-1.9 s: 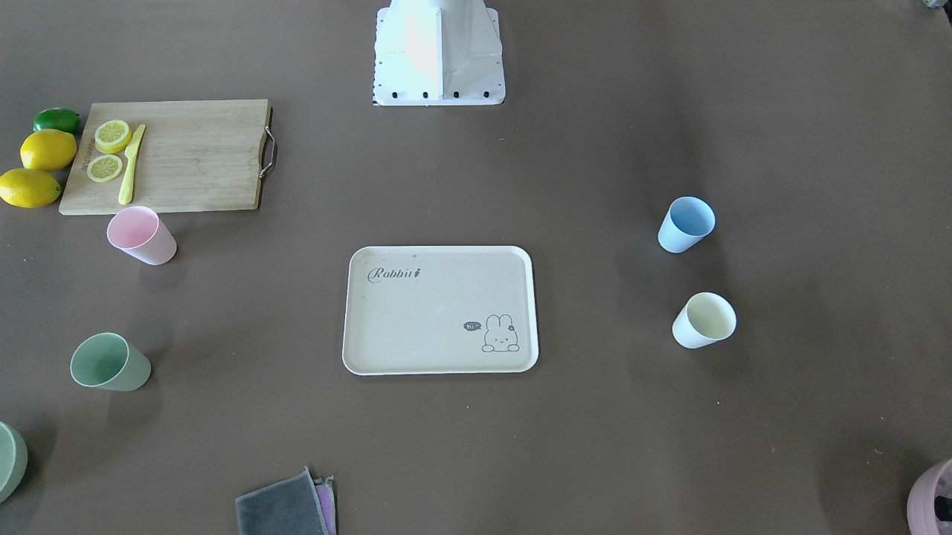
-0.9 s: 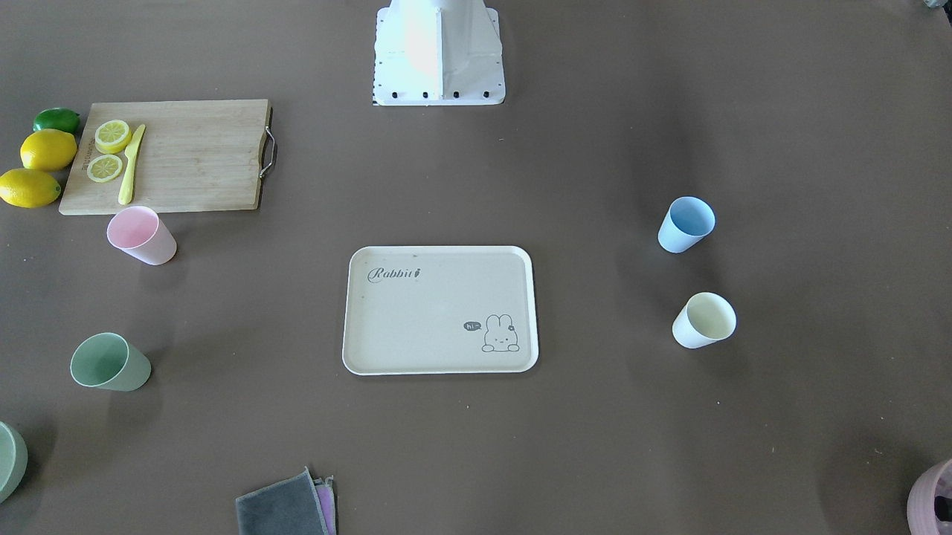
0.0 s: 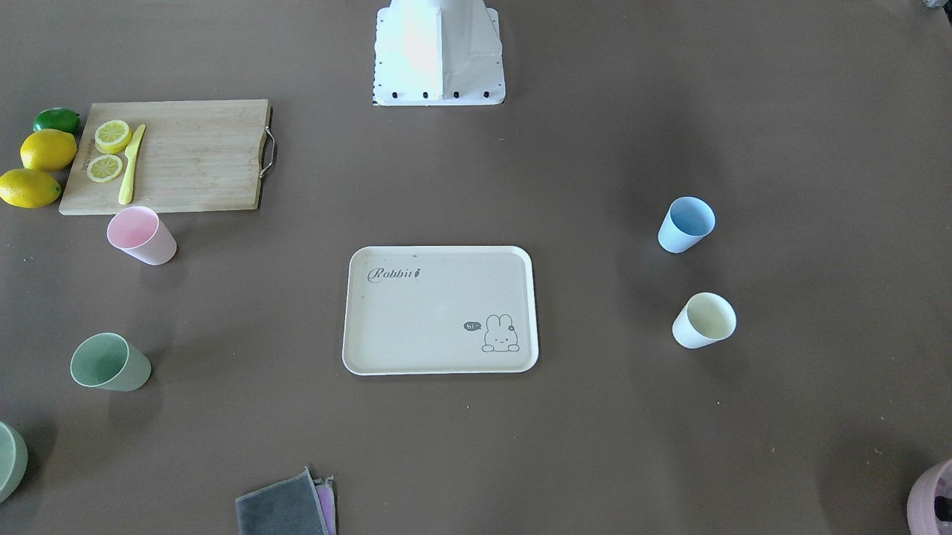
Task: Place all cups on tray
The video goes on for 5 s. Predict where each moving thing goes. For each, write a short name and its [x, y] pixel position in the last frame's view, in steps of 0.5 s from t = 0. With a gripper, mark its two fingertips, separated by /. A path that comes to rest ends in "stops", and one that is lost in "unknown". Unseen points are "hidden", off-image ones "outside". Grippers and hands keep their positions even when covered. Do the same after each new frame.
cream cup: [704, 320] [704, 320] [704, 320] [704, 320] [704, 320] [703, 320] [698, 320] [624, 326] [570, 329] [546, 328] [523, 326]
robot's left gripper: outside outside outside/[948, 228] [862, 312]/[809, 300] [778, 338]/[727, 329] [754, 335]/[711, 326] [720, 331]/[713, 330] [674, 340]/[673, 340] [557, 329]/[555, 329] [528, 326]/[527, 326] [547, 328]/[513, 326]
robot's right gripper: outside outside [15, 280]/outside [76, 293]/[3, 300] [78, 294]/[5, 301] [79, 294]/[5, 301] [78, 295]/[5, 301] [77, 294]/[4, 300] [75, 293]/[3, 299] [77, 292]/[5, 298] [81, 286]/[10, 291]

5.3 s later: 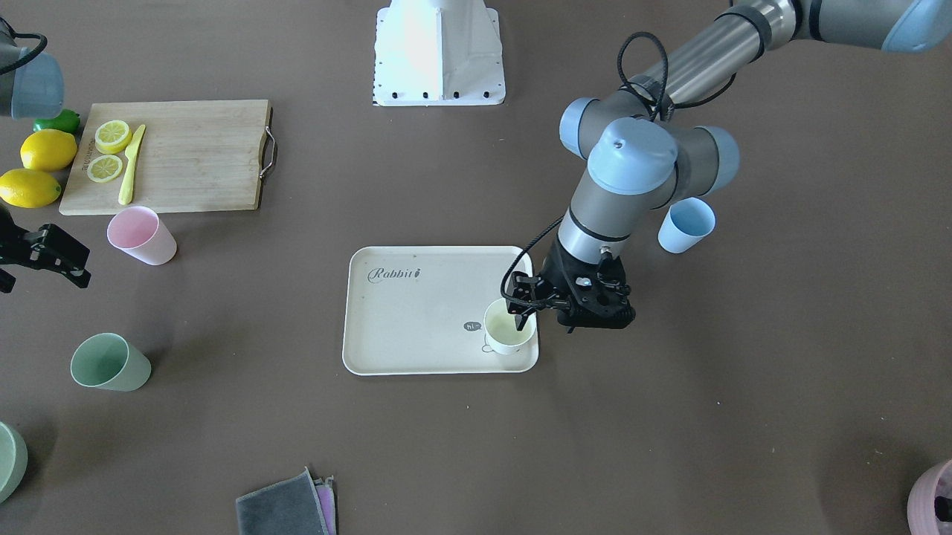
pink cup: [141, 235] [141, 235] [145, 233] [150, 232] [169, 231] [250, 237] [313, 242] [364, 247] [381, 250] stops
robot's left gripper: [612, 321]/[552, 315] [704, 305]/[638, 295] [711, 303]/[645, 292] [710, 302]/[645, 292] [709, 302]/[644, 291] [743, 279]/[680, 267] [774, 247]/[713, 237] [777, 245]/[716, 235] [778, 245]/[717, 235] [782, 237]/[724, 228] [743, 220]/[692, 212]
robot's right gripper: [94, 263]/[26, 267] [101, 225]/[40, 228] [125, 243]/[72, 245] [125, 245]/[110, 246] [146, 235]/[144, 235] [223, 247]/[221, 247] [317, 239]/[315, 239] [355, 247]/[354, 246] [373, 256]/[355, 255] [352, 276]/[295, 271] [228, 309]/[160, 309]

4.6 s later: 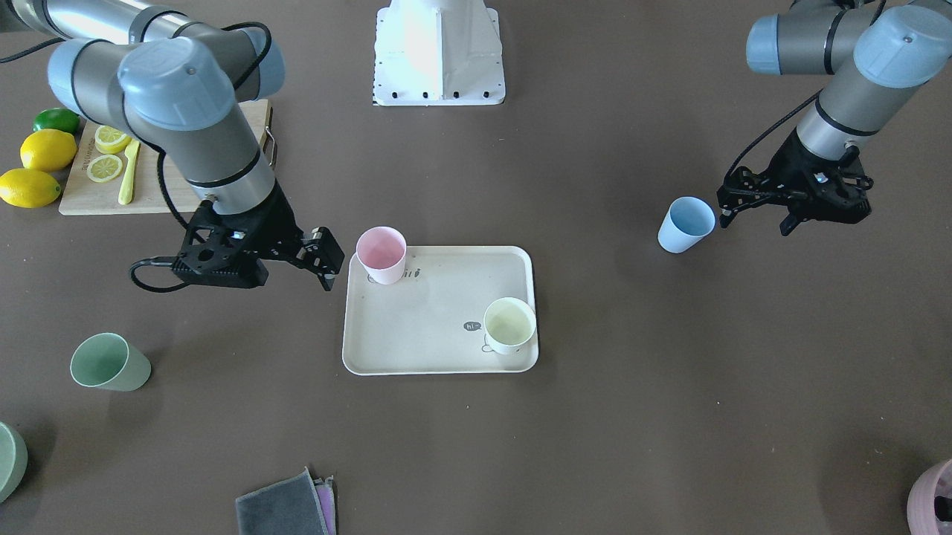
blue cup: [686, 224] [686, 224] [681, 225] [636, 227] [591, 230] [549, 233] [529, 240] [508, 248] [495, 253] stops
green cup: [110, 363] [110, 363] [110, 363] [110, 363] [110, 363] [110, 363] [110, 363] [110, 363] [110, 363] [112, 363] [145, 360]
robot's left gripper: [779, 233]/[723, 224] [737, 219]/[687, 212] [727, 235]/[687, 228] [691, 233]/[684, 232] [628, 243]/[627, 243] [529, 242]/[527, 242] [512, 251]/[510, 250] [519, 252]/[499, 249] [611, 269]/[553, 261] [763, 285]/[701, 270] [781, 285]/[718, 270]
robot's right gripper: [332, 284]/[271, 280] [201, 314]/[132, 315] [148, 319]/[75, 323] [79, 317]/[3, 326] [34, 329]/outside [32, 343]/outside [37, 345]/outside [49, 342]/outside [68, 344]/outside [87, 362]/[22, 373] [109, 361]/[51, 369]

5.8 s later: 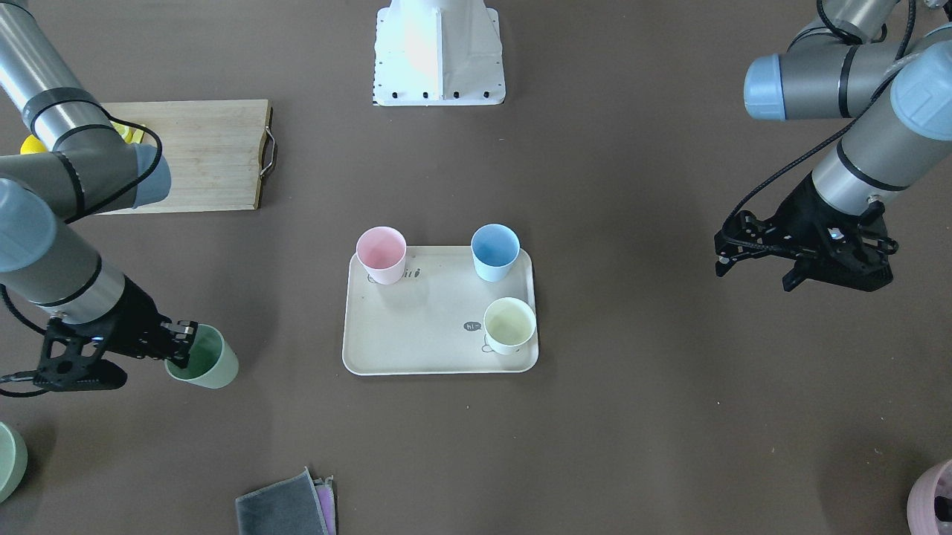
green cup: [201, 357] [296, 338] [381, 321] stops
robot's left gripper: [782, 285]/[719, 271] [785, 283]/[724, 270] [785, 284]/[723, 270] [794, 285]/[732, 272] [910, 282]/[840, 268] outside outside outside outside outside outside
robot's right gripper: [183, 361]/[181, 362] [328, 335]/[326, 335] [368, 321]/[354, 319] [359, 337]/[303, 332] [162, 360]/[90, 365] outside outside outside outside outside outside

